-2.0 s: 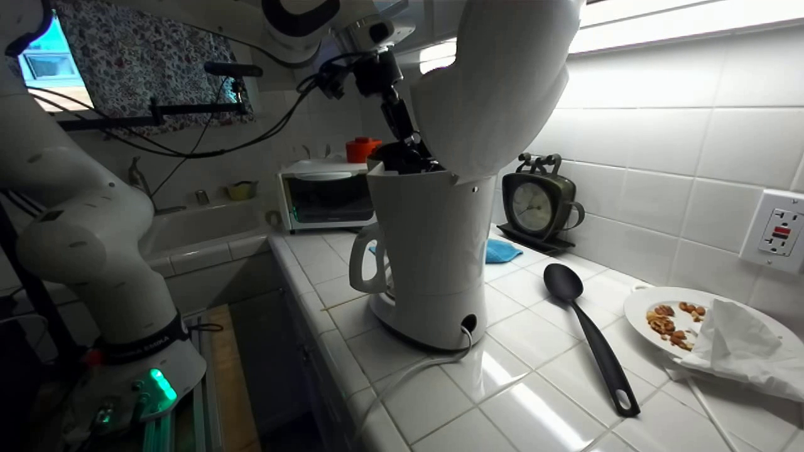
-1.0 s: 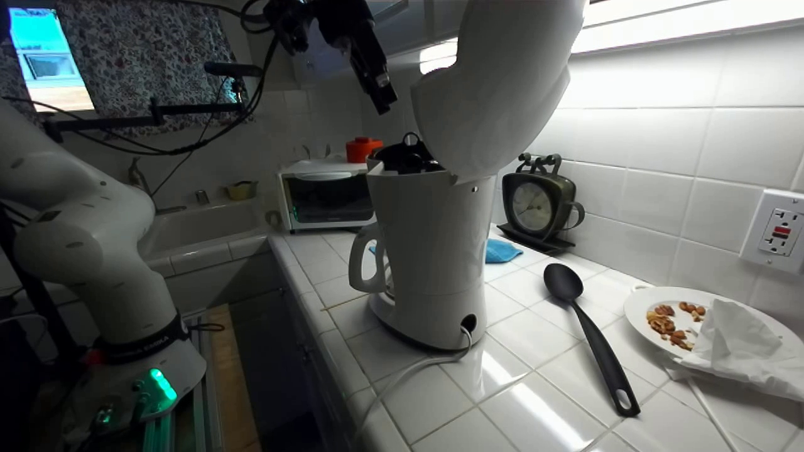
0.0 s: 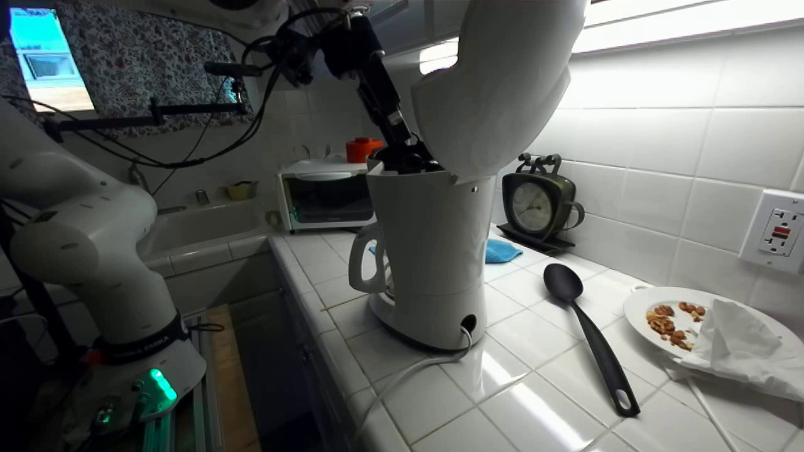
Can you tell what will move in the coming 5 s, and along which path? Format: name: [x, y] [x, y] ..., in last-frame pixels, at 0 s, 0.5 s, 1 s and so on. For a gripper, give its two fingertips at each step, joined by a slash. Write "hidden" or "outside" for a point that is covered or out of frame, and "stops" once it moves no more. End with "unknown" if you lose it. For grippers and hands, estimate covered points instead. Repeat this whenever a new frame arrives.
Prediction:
white coffee maker lid: [496, 75] [496, 75] [495, 75] [490, 76] [479, 78] stops
gripper: [405, 140]/[397, 144] [409, 158]/[406, 157] [410, 166]/[410, 165] [407, 155]/[407, 155] [402, 157]/[402, 157] [387, 165]/[393, 161] [371, 123]/[376, 125] [356, 83]/[353, 107] [353, 32]/[350, 79] [357, 39]/[352, 86] [371, 17]/[364, 71]

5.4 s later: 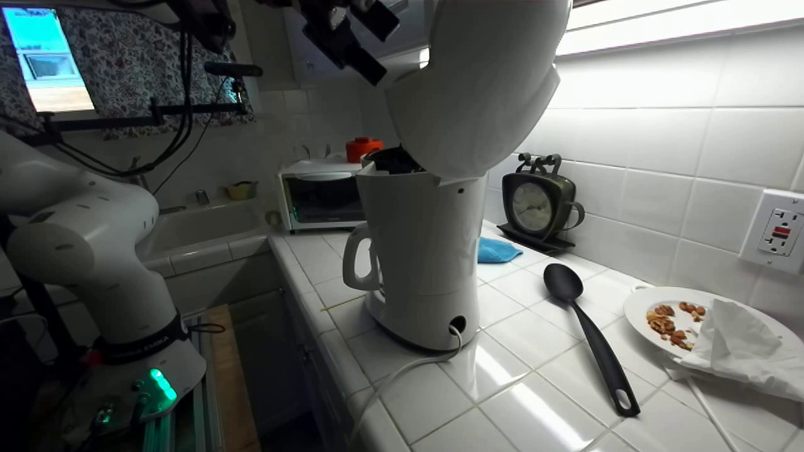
white coffee maker lid: [476, 78] [476, 78] [473, 79] [461, 85] [451, 94] [436, 116] [432, 129] [431, 141] stops
gripper: [392, 32]/[383, 77] [399, 27]/[390, 71] [431, 50]/[409, 73] [449, 45]/[416, 68] [450, 48]/[412, 70] [428, 80]/[390, 89] [413, 100]/[375, 103] [407, 108]/[368, 109] [408, 114]/[367, 114] [401, 126]/[361, 123] [402, 126]/[362, 124]

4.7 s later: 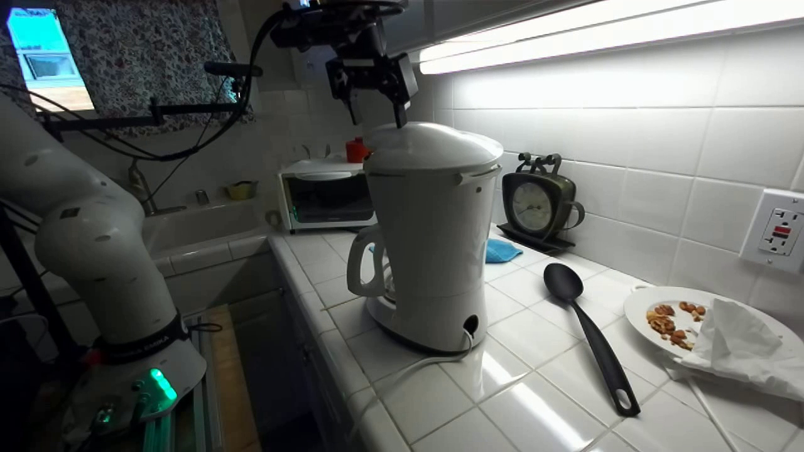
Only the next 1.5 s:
gripper: [401, 128]/[361, 125] [402, 117]/[362, 119] [383, 76]/[353, 87] [356, 49]/[337, 61]

